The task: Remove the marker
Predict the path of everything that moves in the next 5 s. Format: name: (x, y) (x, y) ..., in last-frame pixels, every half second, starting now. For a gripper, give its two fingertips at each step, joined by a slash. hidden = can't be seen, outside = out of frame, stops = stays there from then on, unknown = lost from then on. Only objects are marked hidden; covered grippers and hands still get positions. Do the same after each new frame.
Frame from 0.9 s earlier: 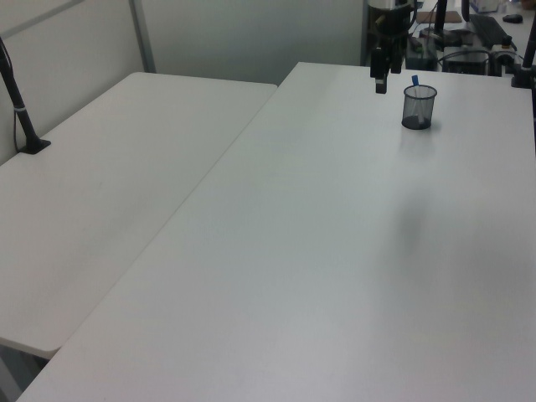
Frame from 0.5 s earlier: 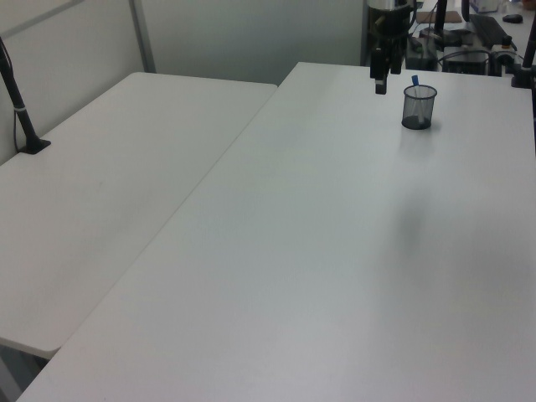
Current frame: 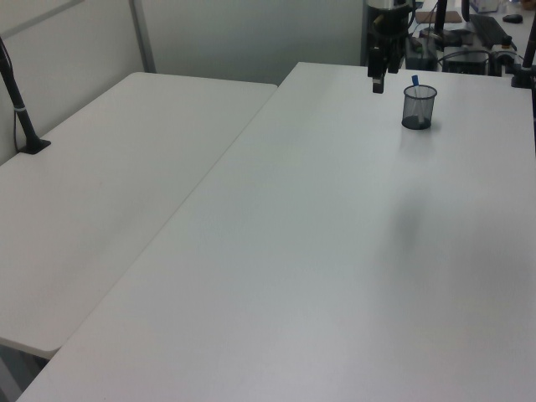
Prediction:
white marker with blue cap: (419, 100) (419, 100) (419, 100) (419, 100) (419, 100) (419, 100) (420, 100) (422, 90) (423, 76) (424, 79) (425, 122)
gripper: (393, 74)/(379, 92) (395, 65)/(381, 82) (408, 55)/(392, 70) (427, 57)/(410, 71) (422, 74)/(409, 85) (418, 79)/(410, 86) (416, 81)/(411, 85) (415, 70)/(411, 73) (412, 52)/(409, 55) (411, 60)/(409, 63) (409, 109)/(407, 113)

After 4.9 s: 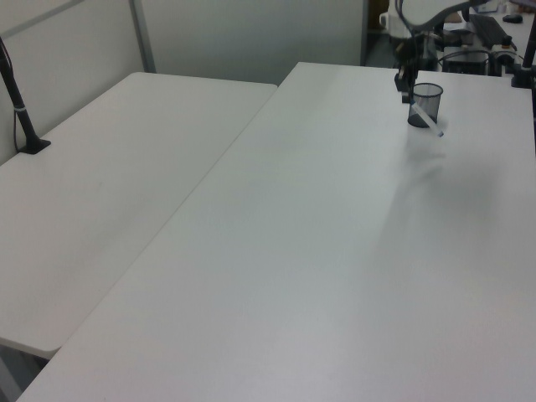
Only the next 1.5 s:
white marker with blue cap: (425, 117) (425, 143) (428, 139) (431, 131)
gripper: (409, 101)/(407, 104) (407, 131)/(405, 136) (376, 119)/(366, 138) (388, 88)/(375, 108)

